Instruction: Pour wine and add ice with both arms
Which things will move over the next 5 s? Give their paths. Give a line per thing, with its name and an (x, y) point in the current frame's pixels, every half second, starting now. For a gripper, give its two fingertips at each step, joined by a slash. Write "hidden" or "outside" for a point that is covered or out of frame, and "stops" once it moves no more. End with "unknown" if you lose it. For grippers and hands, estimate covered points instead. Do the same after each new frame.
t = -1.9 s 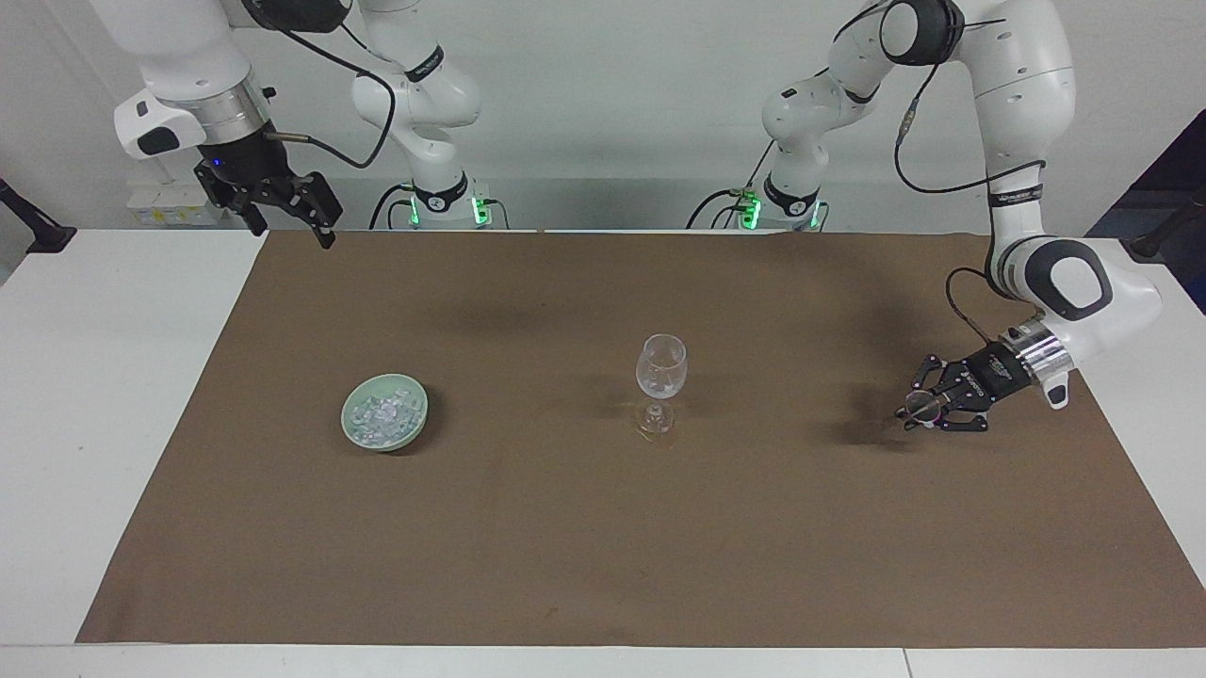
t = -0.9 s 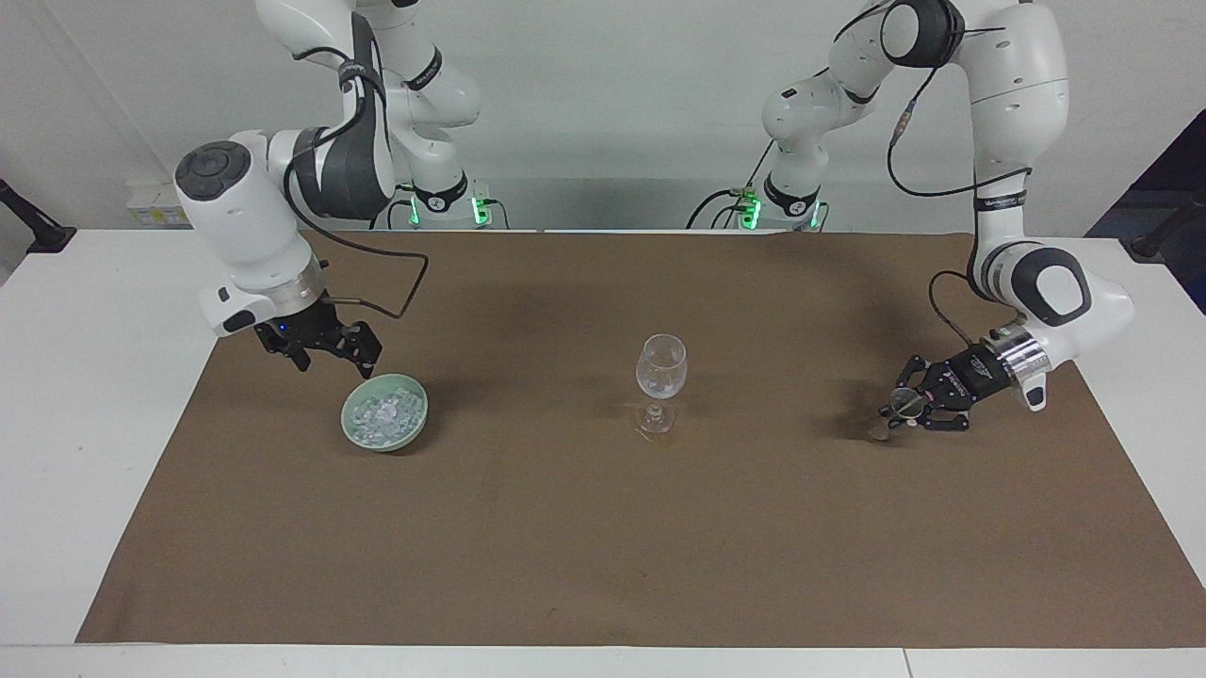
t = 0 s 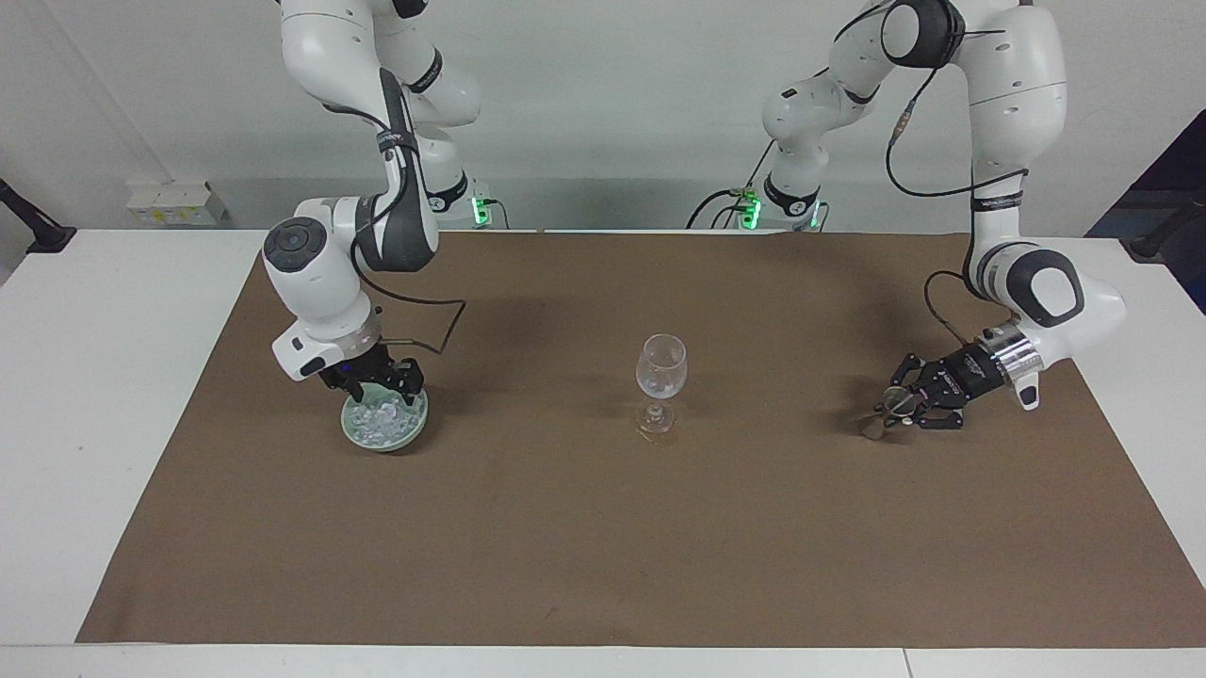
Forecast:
clear ice cube: (392, 414) (392, 414) (392, 414) (381, 403) (361, 367) (332, 291) (330, 272) (349, 268) (372, 260) (464, 273) (565, 295)
robot's left gripper: (887, 426)/(877, 413) (900, 436)/(874, 398) (913, 435)/(881, 390) (953, 410)/(923, 366) (953, 401)/(945, 361) (932, 376)/(958, 353) (905, 356)/(959, 355) (871, 332)/(936, 338) (893, 261)/(965, 265) (903, 253)/(972, 258) (901, 254)/(971, 260)
robot's right gripper: (362, 398)/(410, 401) (371, 413)/(412, 415) (380, 416)/(407, 417) (380, 413)/(393, 414) (355, 367)/(369, 368) (328, 288)/(343, 289) (325, 270)/(340, 271) (345, 267)/(360, 268) (365, 260)/(381, 261) (465, 273)/(481, 274) (561, 296)/(576, 297)

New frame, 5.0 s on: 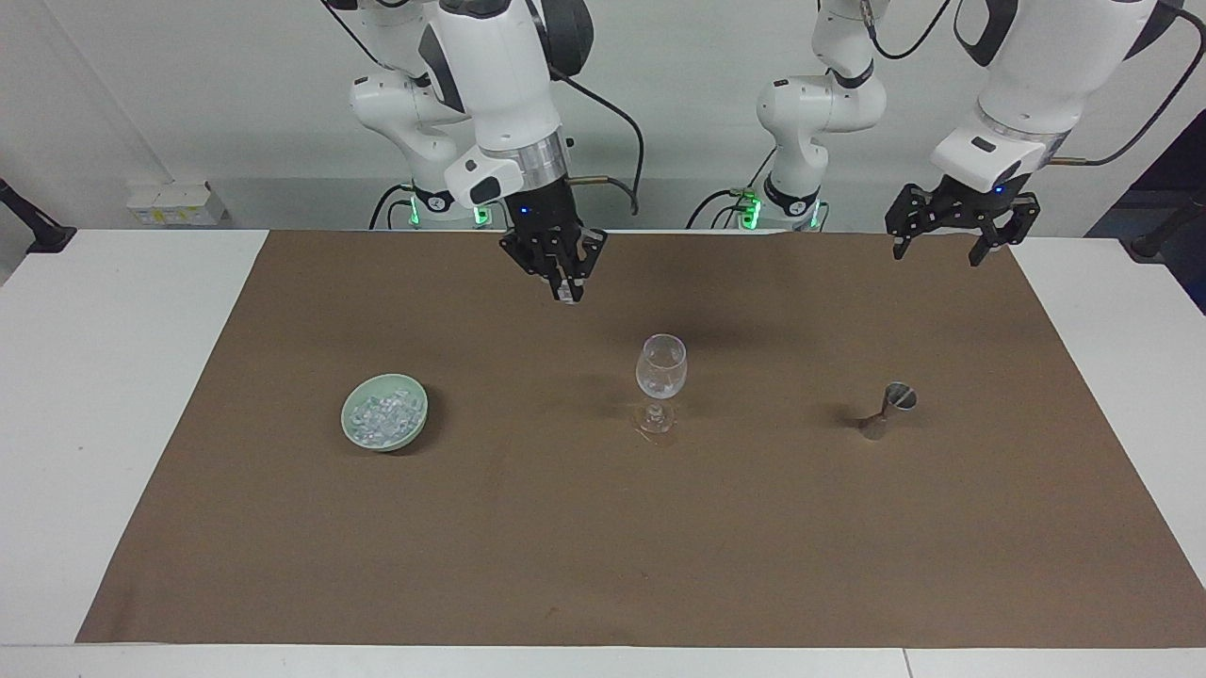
clear ice cube: (567, 296) (643, 309) (666, 325) (661, 337) (658, 343) (657, 346) (661, 345) (661, 346) (658, 377) stops
robot's left gripper: (900, 254)/(971, 260) (909, 245)/(980, 250) (918, 243)/(989, 247) (930, 243)/(1000, 246) stops
robot's right gripper: (563, 296)/(578, 298) (647, 316)/(662, 315) (661, 329)/(676, 327) (655, 339)/(670, 337) (651, 347)/(666, 345) (649, 350)/(663, 348) (653, 347)/(667, 345) (651, 347)/(670, 344) (649, 347)/(671, 344) (652, 346)/(674, 343) (629, 316)/(664, 312)

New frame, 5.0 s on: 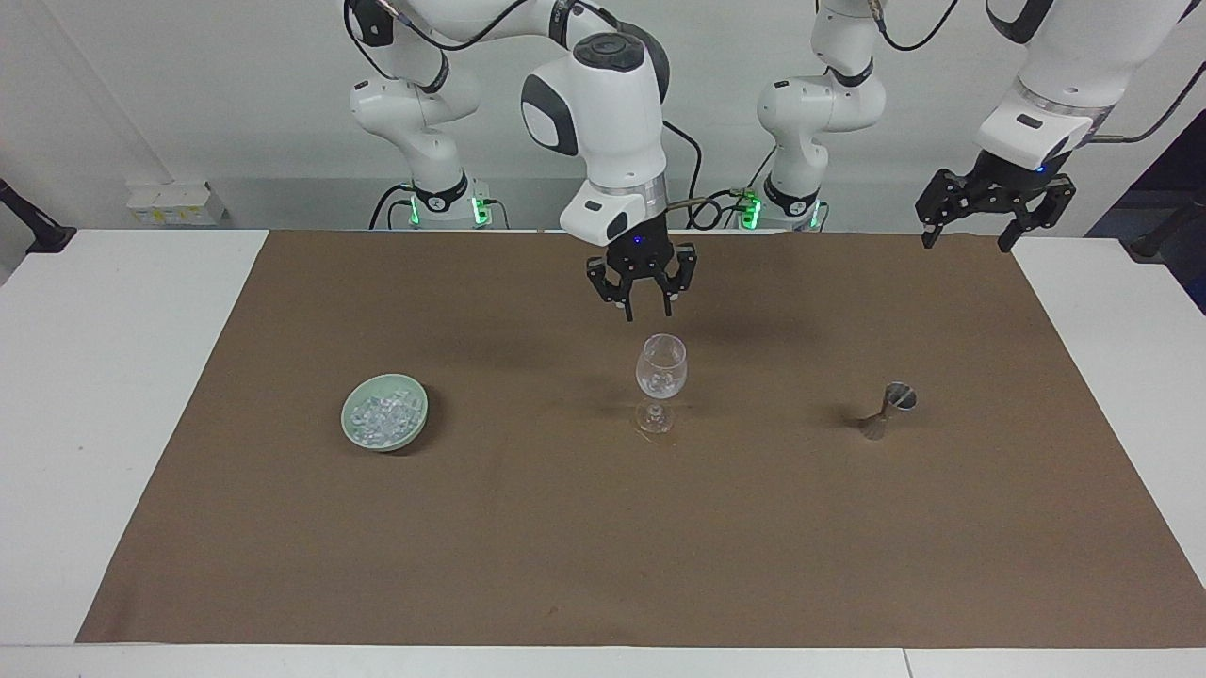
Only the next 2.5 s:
robot's right gripper: (627, 316)/(662, 311) (494, 280)/(559, 281) (374, 231)/(442, 235) (339, 216)/(407, 220) (322, 206)/(389, 212) (313, 209)/(380, 216)

